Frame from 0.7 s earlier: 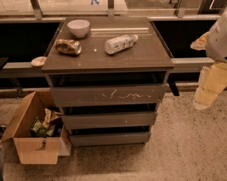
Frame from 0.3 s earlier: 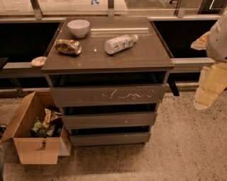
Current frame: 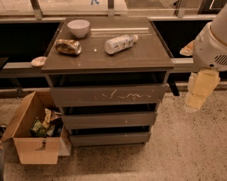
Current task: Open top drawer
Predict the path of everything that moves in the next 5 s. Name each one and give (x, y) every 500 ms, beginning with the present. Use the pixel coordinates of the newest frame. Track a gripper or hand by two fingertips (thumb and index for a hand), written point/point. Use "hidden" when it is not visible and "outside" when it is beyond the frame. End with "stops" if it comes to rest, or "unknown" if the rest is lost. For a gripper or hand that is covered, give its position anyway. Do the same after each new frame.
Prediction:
robot gripper: (190, 110)/(181, 53) (185, 113)/(175, 58) (175, 118)/(165, 66) (163, 123)/(154, 77) (150, 128)/(143, 87) (146, 123)/(139, 84) (143, 118)/(137, 82) (140, 114)/(136, 81) (136, 113)/(134, 81) (133, 111)/(132, 82) (133, 107)/(132, 86)

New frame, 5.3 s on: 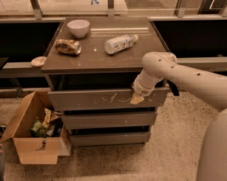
gray scratched drawer: (109, 93) (109, 96) (109, 98) (109, 98) (109, 98) (109, 98) (109, 99) (109, 101) (109, 105) stops
robot gripper: (133, 103)/(133, 90) (134, 105)/(133, 94) (134, 107)/(133, 97) (134, 108)/(132, 95) (133, 112)/(131, 88) (135, 115)/(131, 92) (136, 119)/(132, 97) (137, 120)/(133, 102) (138, 119)/(135, 108) (138, 121)/(136, 109) (139, 122)/(136, 110)
human hand: (1, 145)/(1, 151) (2, 148)/(3, 154) (4, 150)/(4, 158) (5, 157)/(5, 165) (6, 157)/(5, 165) (6, 157)/(5, 165) (6, 157)/(5, 165) (6, 157)/(5, 165) (5, 158)/(4, 166) (5, 157)/(5, 165) (5, 155)/(5, 163)

